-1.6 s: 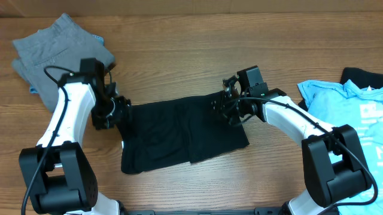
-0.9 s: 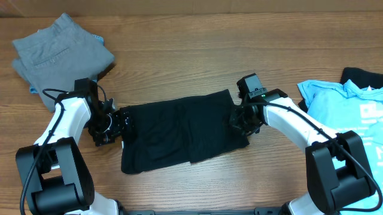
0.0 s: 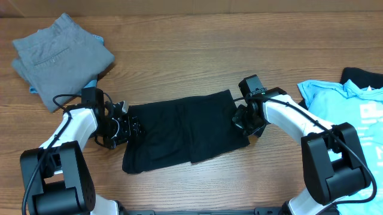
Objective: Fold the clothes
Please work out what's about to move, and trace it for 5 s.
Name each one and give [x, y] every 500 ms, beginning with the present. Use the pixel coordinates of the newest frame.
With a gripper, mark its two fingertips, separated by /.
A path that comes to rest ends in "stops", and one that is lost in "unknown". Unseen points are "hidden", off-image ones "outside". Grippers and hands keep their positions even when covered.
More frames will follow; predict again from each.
black garment: [183, 131] [185, 131] [186, 131] [187, 131] [149, 133] [142, 130] [151, 131] [158, 132] stops
robot's left gripper: [128, 141]/[145, 134] [134, 144]/[149, 139] [145, 146]/[152, 143] [148, 142]/[149, 141] [114, 135]/[115, 135] [119, 108]/[119, 108] [161, 127]/[161, 127] [165, 132]/[174, 133] [168, 136]/[176, 137] [173, 134]/[184, 135] [149, 116]/[164, 118]
robot's right gripper: [240, 130]/[241, 131] [240, 130]/[240, 130] [239, 129]/[239, 130] [239, 130]/[239, 130] [241, 121]/[243, 122] [242, 119]/[243, 120] [242, 119]/[244, 120] [242, 119]/[245, 120] [242, 119]/[245, 120] [242, 119]/[245, 120] [235, 113]/[238, 114]

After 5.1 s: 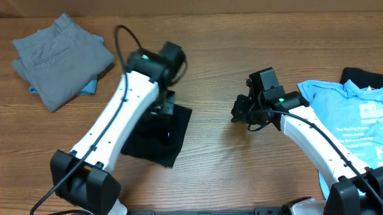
robot's left gripper: [141, 112]/[157, 113] [136, 123]/[145, 122] [173, 109]/[174, 109] [183, 116]/[196, 117] [146, 85]/[172, 84] [140, 89]/[164, 89] [139, 90]/[163, 91] [138, 92]/[162, 93] [134, 99]/[160, 100] [148, 108]/[169, 109] [165, 116]/[182, 120]
robot's right gripper: [233, 113]/[237, 114] [231, 114]/[236, 116] [232, 115]/[236, 116] [231, 113]/[237, 115] [200, 108]/[210, 107] [184, 120]/[191, 119] [180, 117]/[190, 116] [198, 115]/[200, 115] [199, 110]/[206, 112] [189, 127]/[194, 128] [204, 114]/[210, 116]

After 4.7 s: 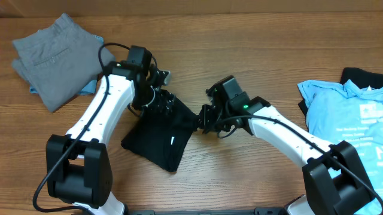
black garment: [162, 131] [162, 131] [162, 131] [162, 131] [164, 132] [163, 131] [164, 132] [166, 134] [168, 136] stops
robot's left gripper: [155, 108]/[174, 111] [169, 113]/[183, 117] [172, 114]/[179, 117] [167, 118]/[180, 122] [160, 121]/[176, 126] [146, 117]/[163, 120] [135, 116]/[153, 118] [134, 126]/[147, 127] [143, 146]/[144, 146] [148, 136]/[159, 134] [145, 103]/[158, 102]
robot's right gripper: [196, 123]/[199, 124] [202, 121]/[207, 124] [186, 125]/[198, 129] [199, 125]/[199, 125] [206, 121]/[213, 125] [189, 147]/[198, 149] [184, 152]/[185, 152] [200, 150]/[208, 154] [188, 141]/[192, 143] [181, 150]/[185, 152] [192, 151]/[192, 151]

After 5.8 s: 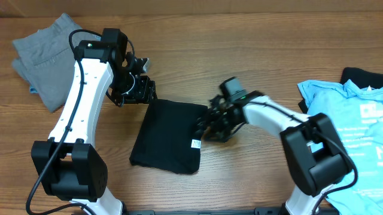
black garment: [169, 137] [173, 130] [190, 106] [200, 91] [204, 92] [220, 96] [237, 100] [234, 101] [229, 105] [222, 108] [222, 108]
robot's left gripper: [138, 102]/[155, 101] [138, 105]/[154, 104] [138, 103]/[155, 103] [137, 99]/[156, 99] [137, 102]/[156, 101] [137, 98]/[157, 98] [174, 79]/[188, 85] [201, 101]/[206, 104] [194, 119]/[194, 120] [181, 110]/[187, 112] [196, 107]/[198, 107]
robot's right gripper: [191, 133]/[204, 139] [183, 142]/[186, 144] [219, 93]/[226, 98] [215, 96]/[218, 98] [202, 117]/[202, 117] [257, 115]/[259, 115] [242, 102]/[248, 105] [236, 117]/[242, 121] [238, 125]/[243, 128] [236, 105]/[242, 107] [228, 122]/[231, 124]

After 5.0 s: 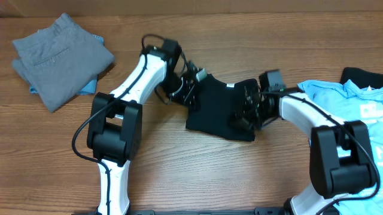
black garment: [222, 108] [222, 110] [222, 110] [222, 110] [223, 111] [225, 115] [201, 87] [135, 26] [74, 29] [62, 40] [60, 44]
robot's left gripper: [196, 107]/[198, 107] [175, 99]/[188, 100] [171, 89]/[189, 90] [183, 107]/[201, 107] [198, 111]/[213, 109] [214, 116]/[217, 115] [199, 101]/[200, 101] [122, 32]/[123, 32] [63, 34]/[65, 33] [52, 54]/[64, 47] [2, 67]/[25, 47]
robot's right gripper: [228, 122]/[231, 124] [233, 128]/[236, 130] [235, 115]/[237, 116] [233, 122]/[234, 123] [233, 122]/[234, 123] [233, 122]/[234, 123] [235, 117]/[237, 119] [237, 107]/[240, 109] [237, 108]/[240, 110] [239, 113]/[241, 115] [239, 113]/[241, 115]

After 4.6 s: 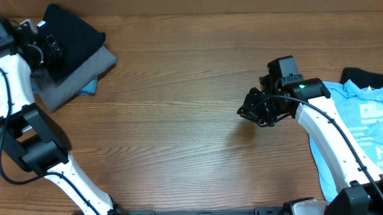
robot's left gripper: [43, 60]/[62, 48] outside/[19, 39] [68, 41]/[111, 49] [74, 82]/[122, 88] [68, 92]/[117, 95] [70, 90]/[119, 93] stops
robot's right gripper: [239, 114]/[241, 115] [239, 113]/[242, 115] [251, 82]/[265, 83] [266, 106]/[299, 97] [265, 115]/[297, 107] [283, 91]/[321, 88] [279, 111]/[315, 107] [274, 124]/[306, 122] [268, 124]/[298, 121] stops

